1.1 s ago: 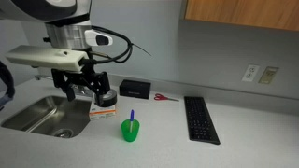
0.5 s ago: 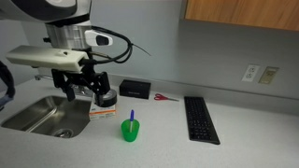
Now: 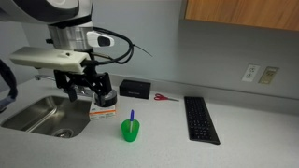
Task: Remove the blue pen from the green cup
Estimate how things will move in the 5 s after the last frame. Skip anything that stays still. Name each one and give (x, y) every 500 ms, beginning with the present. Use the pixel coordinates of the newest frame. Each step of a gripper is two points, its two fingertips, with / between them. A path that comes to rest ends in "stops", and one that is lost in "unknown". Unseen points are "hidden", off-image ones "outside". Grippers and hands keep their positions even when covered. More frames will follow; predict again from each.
blue pen: (131, 124) (131, 124) (131, 124) (131, 124) (131, 124) (131, 124) (131, 124) (131, 122) (130, 113) (119, 114) (104, 128)
gripper: (102, 104)/(76, 100) (129, 108)/(108, 104) (136, 113)/(116, 108) (136, 113)/(116, 108) (140, 116)/(121, 111) (141, 115)/(124, 110) (138, 116)/(127, 113) (134, 115)/(131, 114) (136, 101)/(133, 100) (125, 98)/(121, 97) (108, 118)/(105, 117)

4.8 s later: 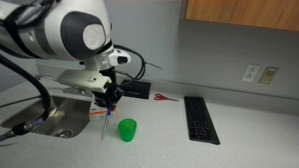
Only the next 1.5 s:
blue pen: (106, 122) (101, 137) (98, 146) (101, 146)
gripper: (113, 109)/(110, 108) (104, 129)/(101, 129) (108, 131)/(99, 130) (115, 126)/(97, 125)

